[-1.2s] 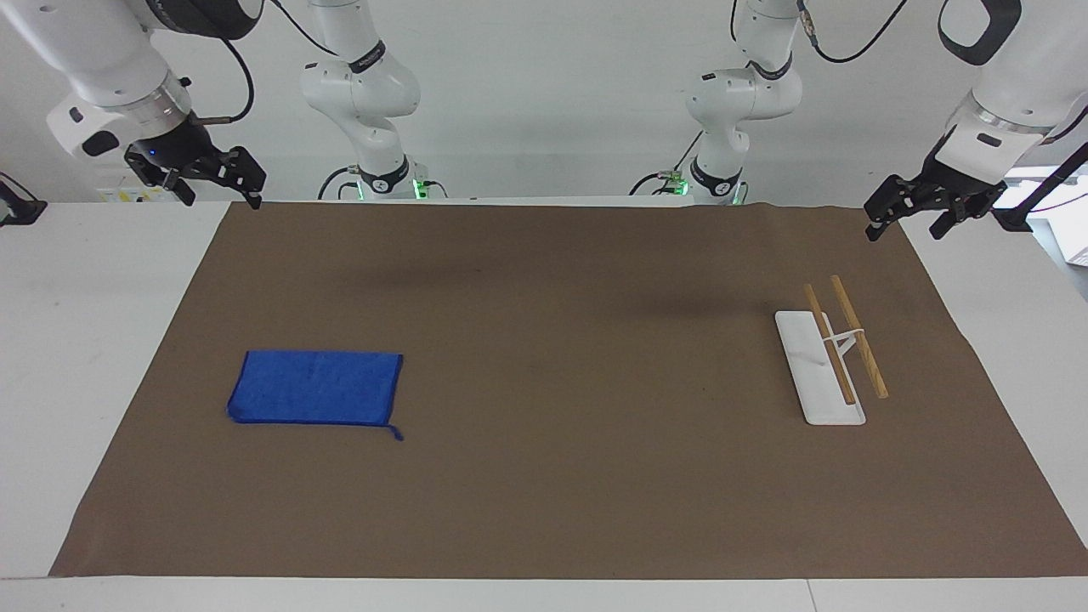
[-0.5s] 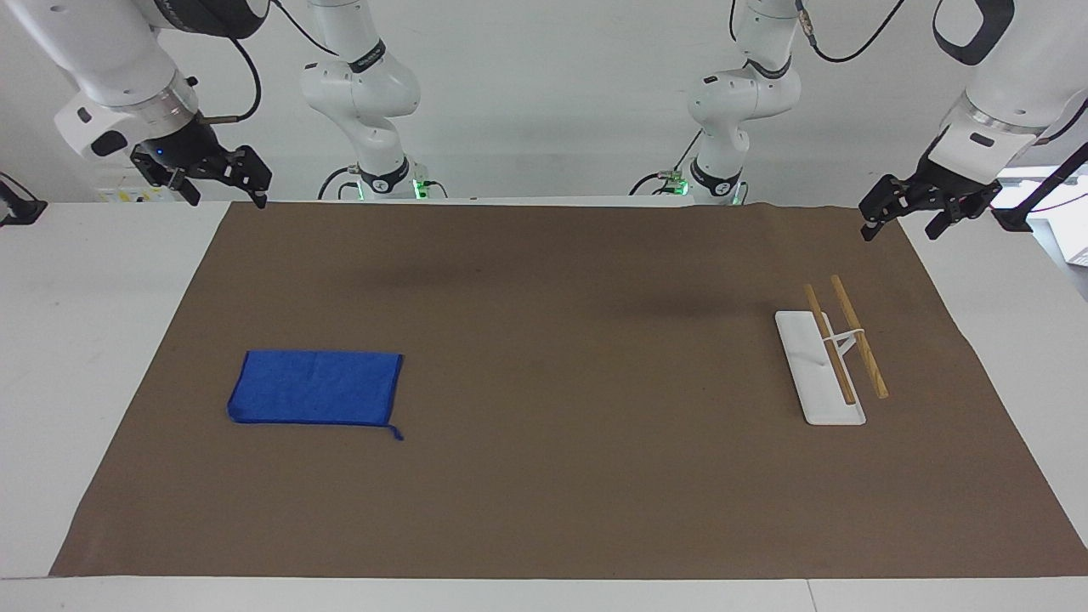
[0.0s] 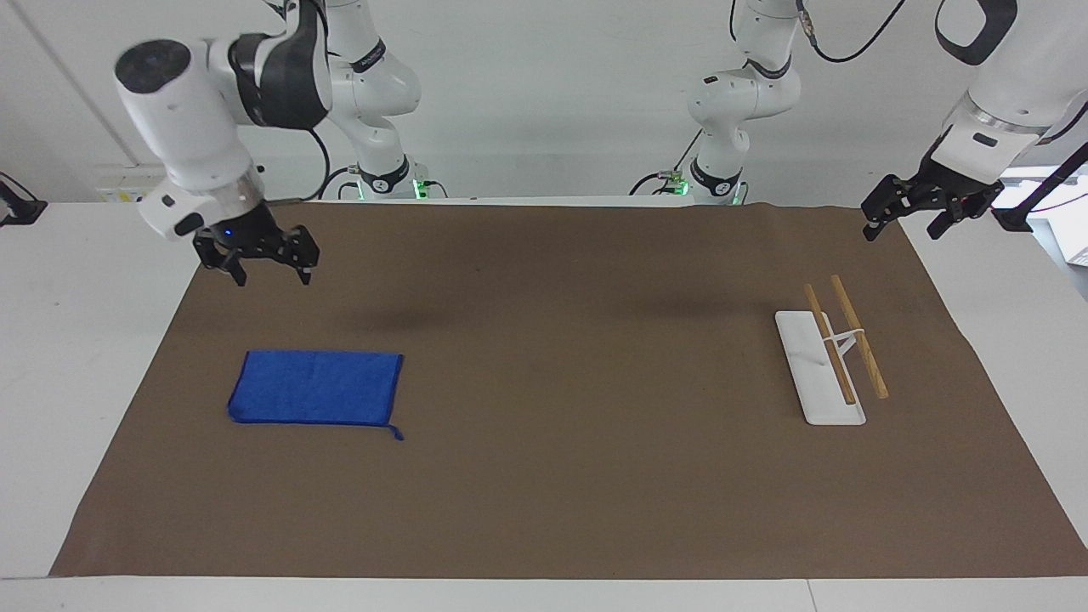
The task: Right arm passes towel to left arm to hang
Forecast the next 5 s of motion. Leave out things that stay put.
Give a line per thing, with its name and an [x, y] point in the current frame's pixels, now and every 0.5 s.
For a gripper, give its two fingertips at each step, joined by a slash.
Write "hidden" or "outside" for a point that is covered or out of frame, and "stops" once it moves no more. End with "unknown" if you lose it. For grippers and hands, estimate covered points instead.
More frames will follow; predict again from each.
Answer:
blue towel: [316, 388] [316, 388] [316, 388] [316, 387] [321, 383] [394, 368] [540, 333] [611, 315] stops
robot's left gripper: [873, 236]/[932, 234] [873, 236]/[932, 234] [867, 236]/[927, 234] [857, 235]/[917, 235] [860, 236]/[919, 234] [864, 251]/[908, 231] [766, 304]/[795, 276] [673, 308]/[695, 275] [660, 314]/[673, 292] [661, 316]/[667, 304] [666, 313]/[666, 313]
robot's right gripper: [245, 281]/[304, 280] [275, 356]/[324, 356] [295, 369]/[338, 365] [299, 366]/[337, 361] [316, 363]/[319, 362] [390, 334]/[393, 334] [551, 295]/[553, 296] [614, 279]/[616, 280] stops

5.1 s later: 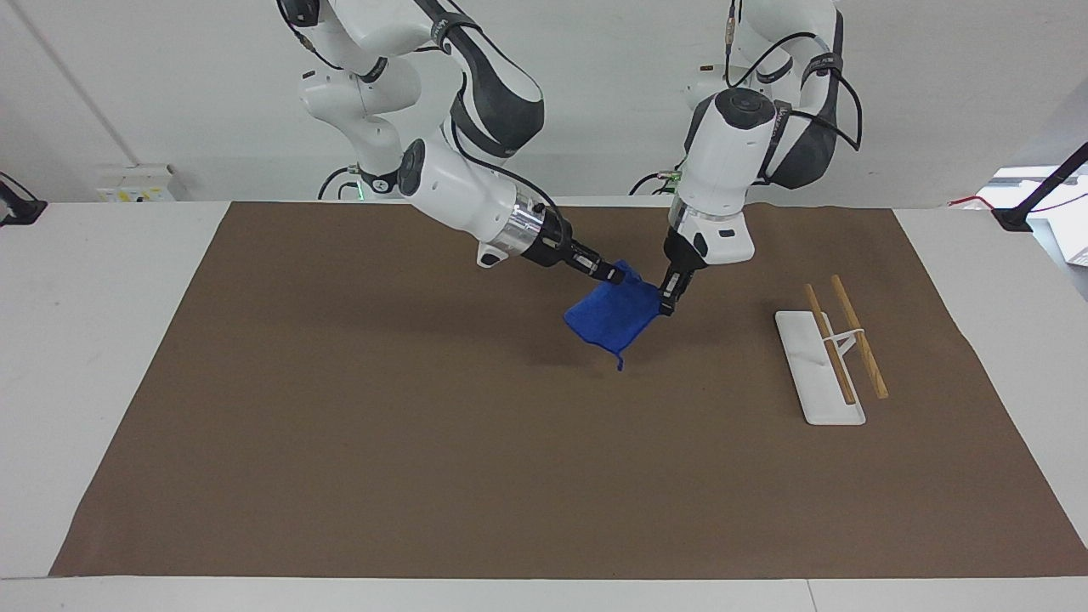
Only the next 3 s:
blue towel: [614, 311] [675, 344] [705, 329] [798, 347] [854, 368] [846, 373] [841, 377]
robot's left gripper: [666, 314]/[666, 314] [685, 311]/[686, 311] [741, 296]/[742, 295] [887, 318]/[887, 318] [920, 323]/[921, 323] [916, 313]/[926, 305] [913, 272]/[944, 253]
robot's right gripper: [618, 276]/[620, 278] [574, 291]/[603, 299] [403, 333]/[455, 337] [238, 222]/[301, 233] [176, 192]/[240, 199] [187, 199]/[250, 204] [188, 197]/[251, 202]

